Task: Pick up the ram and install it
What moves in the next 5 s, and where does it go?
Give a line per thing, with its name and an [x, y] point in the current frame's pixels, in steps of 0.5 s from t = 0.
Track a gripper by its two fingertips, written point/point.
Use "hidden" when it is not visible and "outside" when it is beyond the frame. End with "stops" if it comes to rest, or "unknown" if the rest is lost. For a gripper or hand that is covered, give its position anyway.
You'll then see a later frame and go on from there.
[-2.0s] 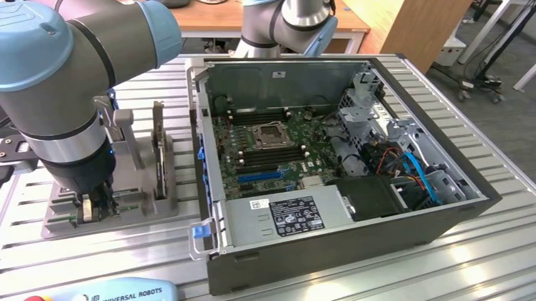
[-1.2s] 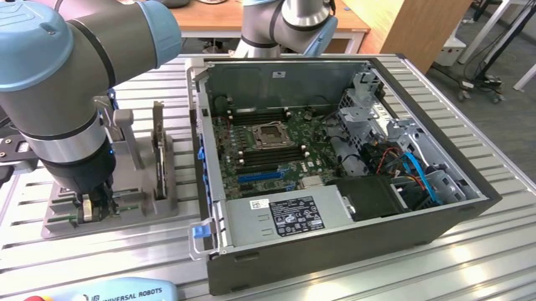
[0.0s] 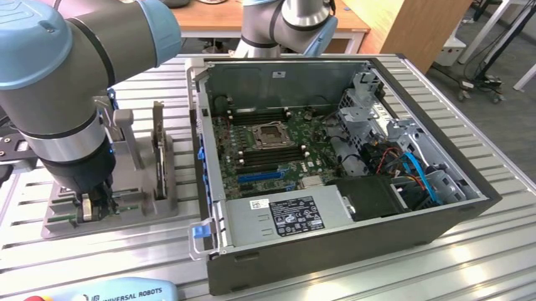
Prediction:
green RAM stick: [93, 215] [92, 214] [92, 214] [92, 213] [91, 212] [90, 210] [88, 208] [86, 205] [84, 201] [81, 198] [78, 194]
gripper: [108, 210]/[108, 211] [107, 210]/[107, 210] [107, 209]/[107, 210] [106, 208]/[106, 209] [105, 206]/[105, 207] [104, 204]/[104, 205] [103, 202]/[103, 203] [101, 199]/[101, 200] [99, 196]/[99, 196] [97, 192]/[97, 193] [95, 188]/[95, 189]

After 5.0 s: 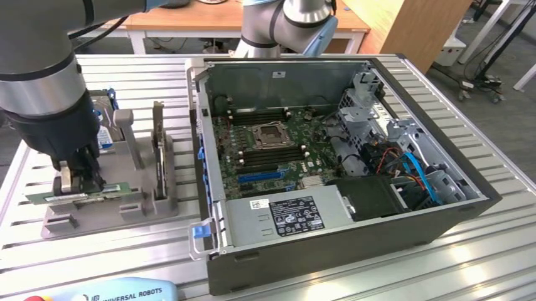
green RAM stick: [78, 194] [75, 190] [72, 186] [68, 180] [65, 175] [61, 169] [57, 164] [54, 160] [51, 156] [48, 152] [45, 148]
gripper: [95, 188]/[95, 189] [93, 184]/[93, 185] [91, 181]/[91, 182] [89, 178]/[89, 178] [87, 174]/[87, 175] [85, 170]/[85, 171] [78, 158]/[78, 159] [76, 154]/[76, 155] [74, 151]/[74, 152] [72, 147]/[72, 148] [69, 142]/[69, 143]

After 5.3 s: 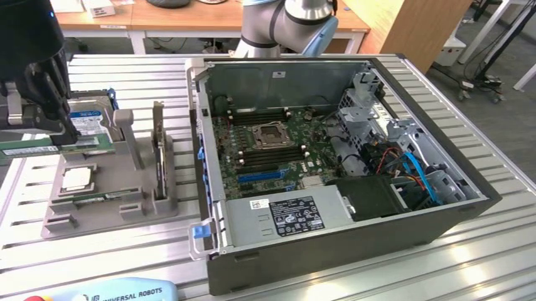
green RAM stick: [44, 146] [40, 142] [36, 138] [33, 134] [29, 130] [29, 130] [32, 130] [40, 129] [57, 128] [73, 127] [88, 126]
gripper: [68, 139]/[67, 140] [65, 134]/[65, 135] [63, 130]/[62, 131] [60, 126]/[60, 127] [58, 122]/[58, 123] [58, 122]/[58, 123] [59, 122]/[59, 123] [67, 121]/[67, 122] [81, 121]/[80, 121] [95, 120]/[95, 121] [108, 119]/[108, 120]

